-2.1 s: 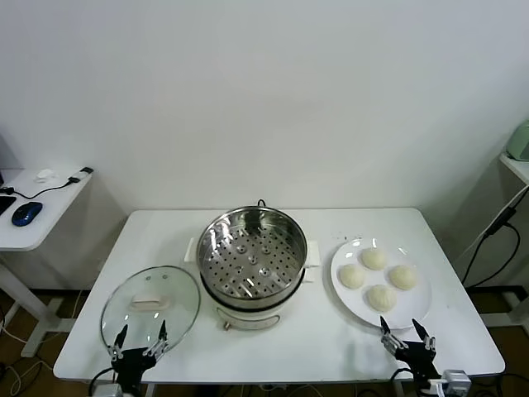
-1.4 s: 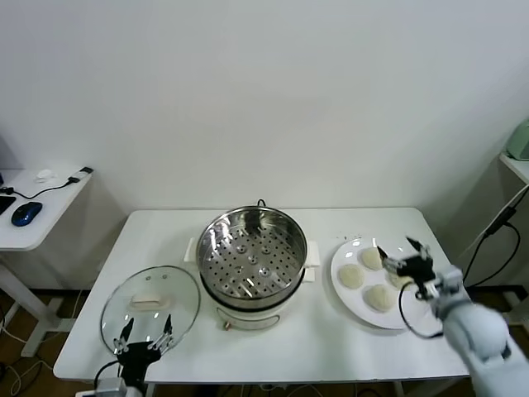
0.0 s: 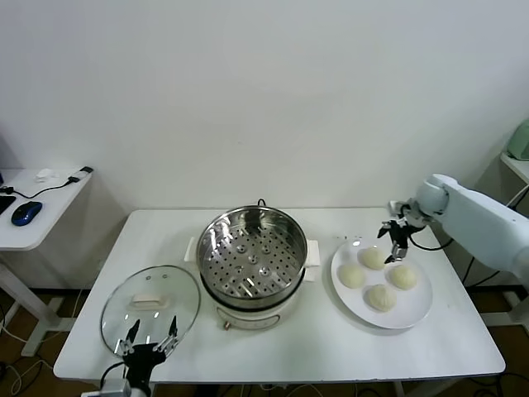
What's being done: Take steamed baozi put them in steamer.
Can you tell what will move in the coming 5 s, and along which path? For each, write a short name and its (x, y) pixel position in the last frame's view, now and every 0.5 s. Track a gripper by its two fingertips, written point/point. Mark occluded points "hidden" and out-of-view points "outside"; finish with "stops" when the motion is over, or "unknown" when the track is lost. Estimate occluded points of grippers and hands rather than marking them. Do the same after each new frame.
white baozi: (374, 258) (372, 257) (371, 257) (348, 230) (306, 200) (264, 223) (254, 231) (254, 235) stops
robot's right gripper: (381, 240)/(387, 265) (376, 244)/(380, 268) (374, 247)/(378, 267) (368, 225)/(373, 243) (290, 190)/(307, 208) (253, 219)/(276, 225) (246, 228)/(268, 232) (240, 230)/(268, 236) (273, 190)/(302, 206) (353, 223)/(368, 249) (354, 251)/(361, 278)

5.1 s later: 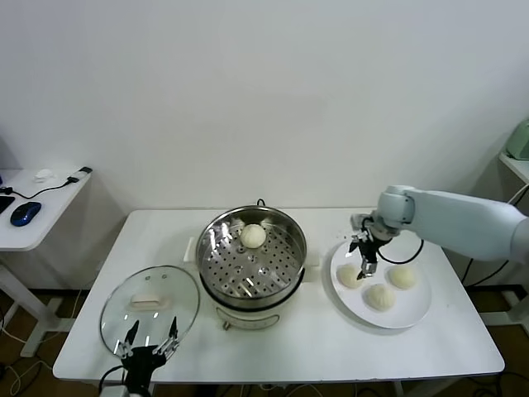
white baozi: (351, 275) (350, 275) (334, 245) (317, 210) (269, 225) (228, 251) (229, 255) stops
white baozi: (381, 298) (381, 298) (381, 298) (381, 298) (381, 298) (381, 298) (381, 298) (381, 298) (381, 298) (378, 292) (362, 265)
robot's right gripper: (353, 254)/(359, 280) (353, 263)/(357, 287) (350, 258)/(354, 280) (322, 202)/(327, 225) (250, 218)/(252, 244) (234, 239)/(235, 264) (232, 241)/(232, 270) (273, 213)/(280, 241) (369, 239)/(380, 268) (381, 272)/(390, 302) (380, 283)/(386, 311)

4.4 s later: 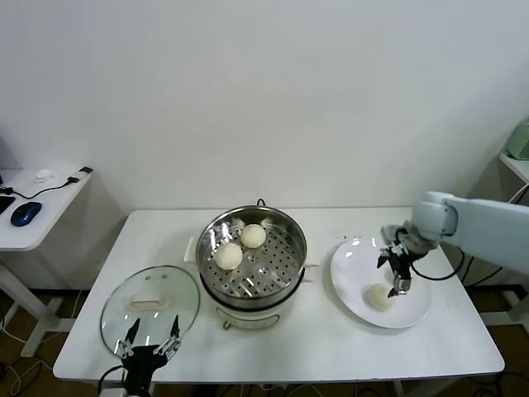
white baozi: (381, 298) (365, 270) (350, 243) (334, 215) (286, 255) (254, 281) (249, 285) stops
robot's right gripper: (381, 268)/(390, 297) (380, 282)/(387, 311) (376, 282)/(381, 303) (331, 209)/(343, 230) (258, 248)/(284, 258) (241, 283)/(267, 285) (232, 283)/(266, 284) (258, 240)/(292, 248) (366, 211)/(390, 235) (402, 245)/(415, 271) (404, 260)/(414, 286)

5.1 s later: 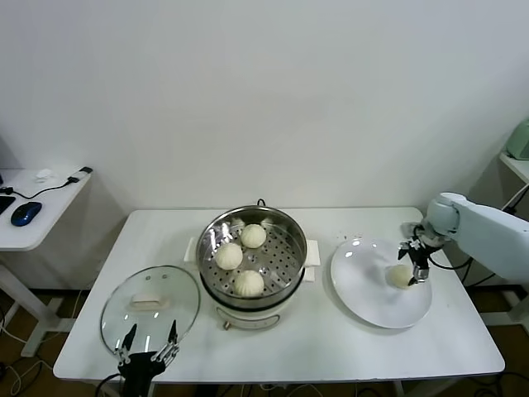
white baozi: (401, 276) (382, 251) (364, 226) (339, 226) (309, 242) (280, 259) stops
robot's left gripper: (136, 324)/(174, 320) (137, 324)/(175, 319) (142, 322)/(180, 318) (148, 319)/(185, 316) (150, 319)/(187, 316) (152, 321)/(188, 318) (150, 320)/(186, 317) (144, 315)/(181, 311) (130, 299)/(168, 297) (123, 292)/(162, 293) (96, 289)/(136, 295)
robot's right gripper: (402, 260)/(412, 286) (402, 266)/(410, 287) (382, 231)/(390, 253) (314, 205)/(323, 228) (285, 232)/(293, 255) (282, 246)/(288, 268) (276, 236)/(285, 264) (272, 168)/(268, 198) (347, 148)/(325, 167) (411, 204)/(382, 214) (419, 271)/(389, 275)

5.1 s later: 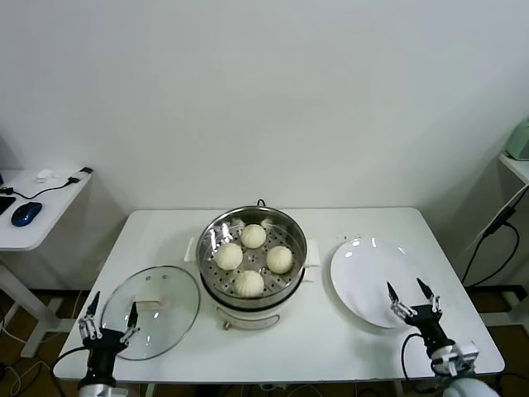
glass lid with white handle: (150, 312) (150, 312) (150, 312) (150, 312) (145, 310) (118, 294) (136, 253) (198, 241) (228, 245) (251, 249) (252, 252)
robot's left gripper: (98, 291)/(135, 300) (121, 296)/(141, 312) (134, 286)/(146, 302) (138, 286)/(144, 296) (142, 292)/(142, 294) (111, 275)/(113, 276) (112, 230)/(114, 232) (180, 215)/(181, 217) (232, 217)/(232, 219) (245, 221)/(246, 223) (247, 227)/(248, 229)
robot's right gripper: (417, 279)/(387, 283) (415, 292)/(384, 294) (416, 295)/(384, 296) (414, 297)/(383, 298) (412, 295)/(380, 296) (413, 290)/(381, 292) (411, 288)/(378, 290) (407, 289)/(375, 292) (413, 289)/(380, 290) (426, 287)/(392, 286) (432, 286)/(397, 284)

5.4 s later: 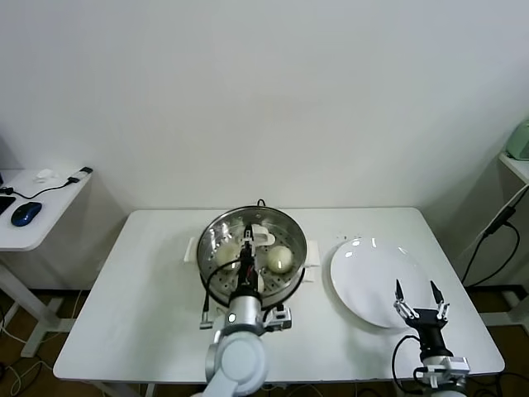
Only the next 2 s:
robot's left gripper: (250, 224)/(251, 232) (235, 220)/(244, 243) (159, 215)/(194, 233) (130, 253)/(168, 257) (133, 279)/(168, 278)
robot's right gripper: (431, 284)/(396, 282) (421, 283)/(387, 282) (414, 287)/(380, 288) (412, 294)/(379, 294) (414, 295)/(381, 296)

